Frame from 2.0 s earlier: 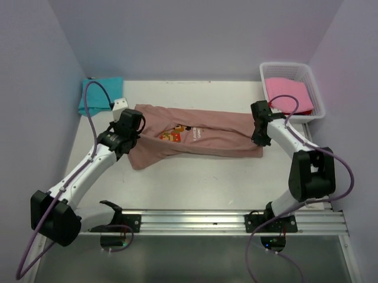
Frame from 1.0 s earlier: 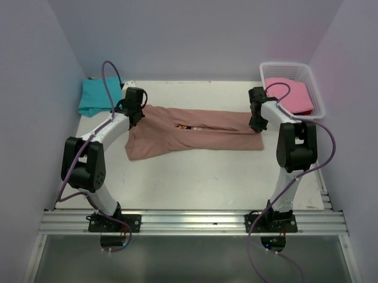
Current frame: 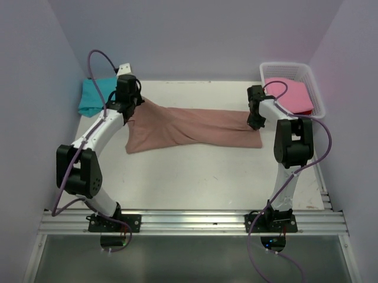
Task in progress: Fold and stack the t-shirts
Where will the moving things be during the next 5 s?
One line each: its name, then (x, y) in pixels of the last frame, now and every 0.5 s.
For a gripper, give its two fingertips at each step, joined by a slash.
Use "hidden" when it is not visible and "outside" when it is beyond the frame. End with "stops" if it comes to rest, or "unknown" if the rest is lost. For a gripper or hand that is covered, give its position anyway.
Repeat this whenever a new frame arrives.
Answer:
dusty pink t-shirt: (188, 126) (188, 124) (190, 127) (190, 128) (190, 128) (190, 128) (190, 128) (190, 128) (190, 131) (189, 136) (188, 140)
robot's left gripper: (136, 96)/(136, 96) (140, 119)/(140, 119) (140, 122)/(140, 122) (135, 122)/(142, 121) (123, 114)/(142, 109) (125, 144)/(143, 139) (125, 142)/(142, 137) (135, 142)/(135, 142) (130, 143)/(130, 143) (127, 158)/(127, 158) (124, 160)/(124, 160)
robot's right gripper: (256, 129)/(256, 129) (255, 129)/(255, 129) (255, 129)/(255, 129) (249, 128)/(257, 130) (245, 115)/(257, 119) (249, 131)/(249, 131) (246, 140)/(246, 140) stops

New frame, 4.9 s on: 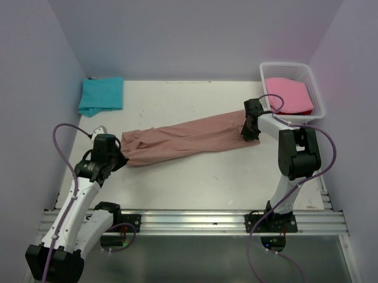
dusty pink t-shirt: (188, 139) (187, 144) (183, 151) (183, 152) (183, 152) (185, 146) (183, 138) (186, 142) (189, 144) stops
robot's left gripper: (125, 159)/(125, 159) (125, 164)/(125, 164) (119, 164)/(131, 155) (141, 161)/(141, 161) (155, 164)/(155, 164) (151, 162)/(151, 162) (147, 136)/(147, 136) (157, 115)/(157, 115) (168, 109)/(168, 109) (157, 115)/(157, 115) (152, 132)/(152, 132)
robot's right gripper: (247, 140)/(247, 140) (247, 140)/(247, 140) (246, 138)/(246, 138) (246, 138)/(246, 138) (246, 137)/(246, 137) (245, 138)/(245, 138) (232, 157)/(232, 157) (228, 196)/(228, 196) (220, 197)/(220, 197) (221, 161)/(221, 161) (234, 162)/(234, 162)

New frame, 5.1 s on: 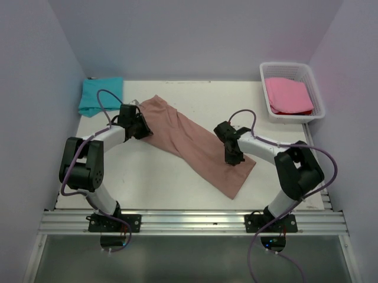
robot's left gripper: (152, 133)/(152, 133) (152, 129)/(152, 129) (166, 110)/(166, 110) (181, 105)/(181, 105) (170, 107)/(178, 104) (161, 164)/(172, 163) (166, 186)/(176, 186) (174, 188)/(184, 188) (171, 190)/(181, 190) (168, 185)/(180, 185) (165, 187)/(176, 186)
robot's right gripper: (234, 163)/(234, 163) (231, 167)/(231, 167) (211, 193)/(211, 193) (196, 203)/(196, 203) (186, 172)/(192, 170) (219, 162)/(235, 162) (218, 184)/(227, 185) (216, 186)/(224, 188) (219, 180)/(227, 182) (220, 118)/(225, 119) (209, 111)/(214, 112)

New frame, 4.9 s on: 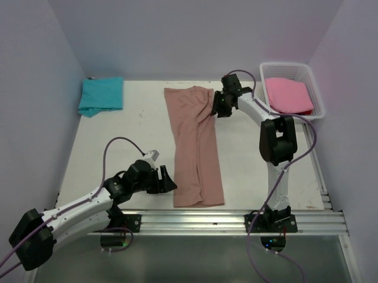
robot's right gripper: (211, 115)/(218, 116) (207, 110)/(212, 111) (210, 107)/(215, 108) (211, 111)/(214, 112) (212, 114)/(212, 114) (214, 108)/(214, 108) (218, 106)/(218, 106) (220, 115)/(220, 115) (214, 120)/(226, 122) (220, 129)/(226, 130) (223, 179)/(230, 182)

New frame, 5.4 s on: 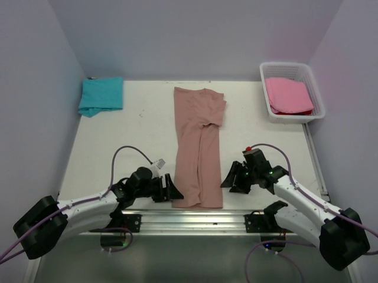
dusty pink t-shirt: (198, 147) (199, 147) (199, 147) (199, 147) (199, 143) (198, 137) (198, 131) (198, 126) (198, 124) stops
robot's left gripper: (173, 199)/(183, 197) (177, 206)/(186, 204) (177, 206)/(186, 204) (181, 207)/(181, 207) (180, 198)/(180, 198) (182, 171)/(182, 171) (175, 154)/(175, 154) (183, 135)/(183, 135) (167, 105)/(185, 106) (160, 112)/(178, 113) (157, 153)/(173, 153)
robot's right gripper: (221, 186)/(229, 190) (223, 200)/(230, 204) (221, 203)/(227, 207) (219, 204)/(219, 204) (218, 193)/(219, 193) (215, 167)/(216, 167) (216, 148)/(216, 148) (217, 135)/(217, 135) (209, 101)/(226, 104) (221, 114)/(239, 117) (214, 145)/(228, 148)

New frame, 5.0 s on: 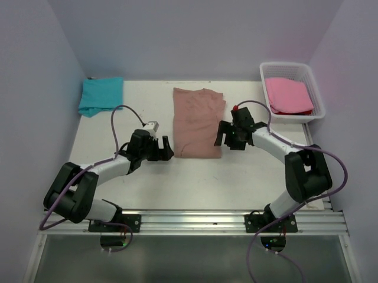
robot's left gripper: (156, 153)/(173, 153) (167, 151)/(181, 152) (172, 155)/(185, 155) (176, 157)/(186, 157) (175, 156)/(186, 156) (175, 157)/(184, 157) (176, 156)/(181, 156) (177, 155)/(183, 154) (179, 157)/(179, 157) (177, 159)/(177, 159) (172, 165)/(172, 165)
robot's right gripper: (215, 145)/(230, 148) (212, 150)/(219, 153) (216, 156)/(224, 159) (216, 155)/(221, 157) (219, 156)/(219, 156) (219, 156)/(219, 156) (222, 156)/(222, 156) (222, 156)/(222, 156) (222, 156)/(222, 156) (223, 157)/(223, 157) (226, 156)/(226, 156)

